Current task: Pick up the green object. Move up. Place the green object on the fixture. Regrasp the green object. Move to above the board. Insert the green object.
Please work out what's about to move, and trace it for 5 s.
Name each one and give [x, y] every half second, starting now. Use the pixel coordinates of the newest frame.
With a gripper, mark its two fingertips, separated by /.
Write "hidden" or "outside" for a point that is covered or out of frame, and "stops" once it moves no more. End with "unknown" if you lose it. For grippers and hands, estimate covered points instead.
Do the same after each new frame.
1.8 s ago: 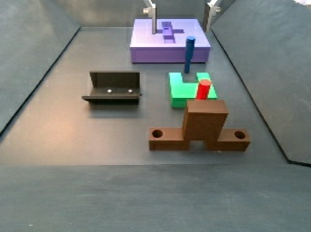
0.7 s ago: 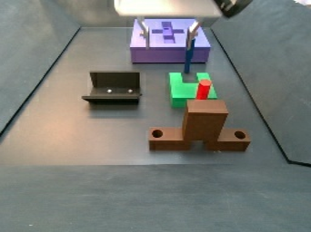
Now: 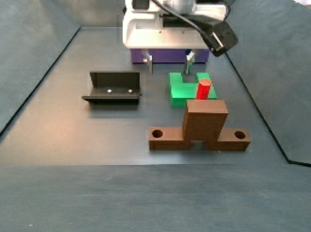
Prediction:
green U-shaped block: [192, 90] [192, 90] [192, 90] [192, 90] [193, 90] [195, 91] [195, 92] [195, 81] [189, 72] [173, 65] [159, 46]
gripper: [151, 71]/[183, 72] [156, 78]/[188, 78] [157, 80]/[188, 80] [158, 83]/[189, 82] [168, 83]/[182, 83] [168, 85]/[182, 84] [168, 85]/[182, 85] [168, 74]/[183, 74] [165, 67]/[180, 67] [148, 56]/[163, 57] [134, 35]/[150, 36]

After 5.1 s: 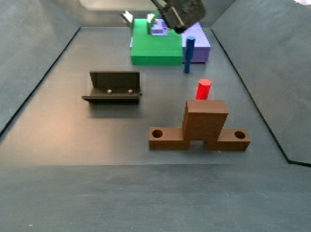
green U-shaped block: [157, 43] [139, 34] [134, 50] [128, 61] [121, 67] [120, 71] [118, 75] stops
gripper: [132, 33]/[148, 34] [115, 22]/[132, 23] [108, 36]/[125, 38] [105, 45]/[121, 46] [97, 50]/[114, 52] [96, 53]/[112, 53] [95, 57]/[111, 58] [95, 60]/[110, 61] [87, 61]/[116, 62] [81, 54]/[117, 55] [78, 46]/[115, 45]

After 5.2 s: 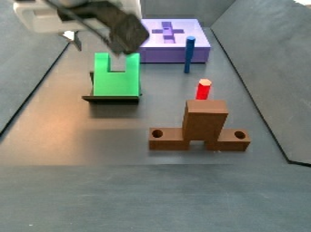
gripper: [79, 46]/[115, 43] [78, 37]/[114, 33] [72, 37]/[109, 36] [68, 39]/[107, 40] [72, 40]/[110, 41] [76, 49]/[114, 46] [73, 56]/[111, 54] [75, 62]/[112, 59] [79, 67]/[114, 65] stops

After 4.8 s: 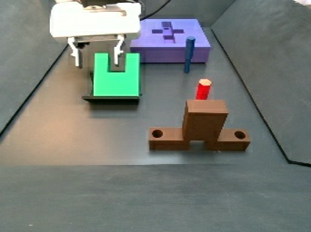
green U-shaped block: [117, 76] [117, 76] [115, 74] [114, 74] [114, 74] [111, 49] [103, 9] hidden hidden hidden hidden
gripper: [79, 67]/[115, 65] [82, 70]/[116, 68] [91, 69]/[107, 68] [91, 69]/[106, 68] [91, 69]/[107, 68] [87, 48]/[104, 47] outside outside outside outside outside

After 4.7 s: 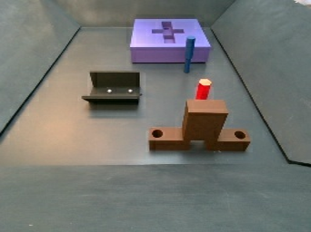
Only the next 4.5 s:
green U-shaped block: hidden hidden hidden [159, 4] [159, 10] [161, 13] [163, 14] [165, 16] [168, 16] [170, 16]
gripper: outside outside outside outside [140, 2]/[152, 3] [142, 4]/[154, 5] [145, 5]/[157, 5] [146, 9]/[158, 9] [151, 9]/[163, 9] [151, 9]/[163, 9]

